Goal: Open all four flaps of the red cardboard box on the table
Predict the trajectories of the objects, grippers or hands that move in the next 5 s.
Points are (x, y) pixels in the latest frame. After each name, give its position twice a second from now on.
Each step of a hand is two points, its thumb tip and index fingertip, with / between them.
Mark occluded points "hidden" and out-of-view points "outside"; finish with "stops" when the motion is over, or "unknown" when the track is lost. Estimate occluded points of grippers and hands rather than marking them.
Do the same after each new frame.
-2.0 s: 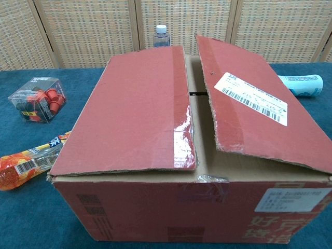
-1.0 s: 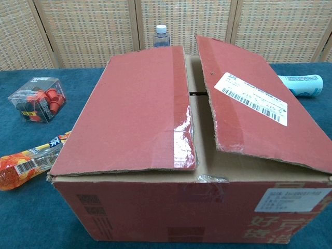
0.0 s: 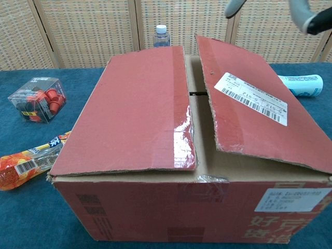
right robot hand: (293, 0)/(228, 17) (229, 9)/(180, 45) (224, 29)/(185, 63) (227, 34)/(192, 69) (230, 34)/(201, 72) (239, 17)/(209, 60) (251, 3)/(217, 40) (266, 0)/(230, 30) (294, 0)/(256, 12) outside outside

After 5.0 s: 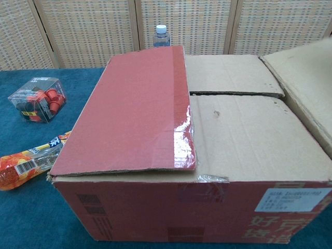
left robot hand: outside outside outside (48, 9)/(110, 13) (126, 13)/(169, 47) (162, 38)/(195, 73) (183, 59)/(207, 93) (183, 59)/(196, 98) (175, 44)/(186, 86) (151, 13)/(164, 52) (94, 0)/(114, 21)

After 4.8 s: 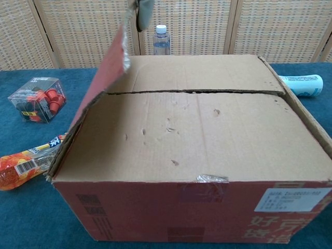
left robot hand: (127, 0)/(143, 29) (44, 0)/(72, 8) (0, 0)/(11, 21) (24, 4)/(71, 5) (77, 48)/(112, 12) (112, 78)/(143, 29) (125, 92)/(153, 46) (127, 95)/(154, 53) (123, 94)/(149, 48) (124, 88)/(148, 40) (119, 64)/(143, 15)

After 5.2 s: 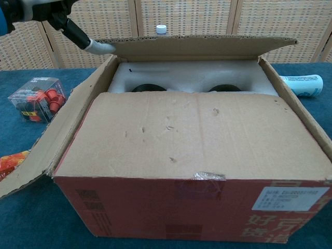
left robot hand: (115, 49)/(140, 0) (121, 2)/(145, 0) (126, 9)/(148, 0) (123, 12)/(143, 0) (118, 14)/(132, 11) (115, 30)/(117, 38) (120, 57)/(119, 65) (125, 84)/(125, 85) (134, 105)/(132, 96) (131, 74)/(133, 70) (110, 4)/(130, 36)

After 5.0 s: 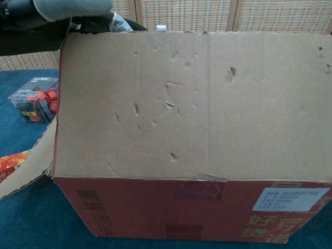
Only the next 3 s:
left robot hand: (110, 4)/(130, 36) outside (21, 88)/(113, 100) (36, 55)/(102, 50) (40, 44)/(55, 17) outside outside

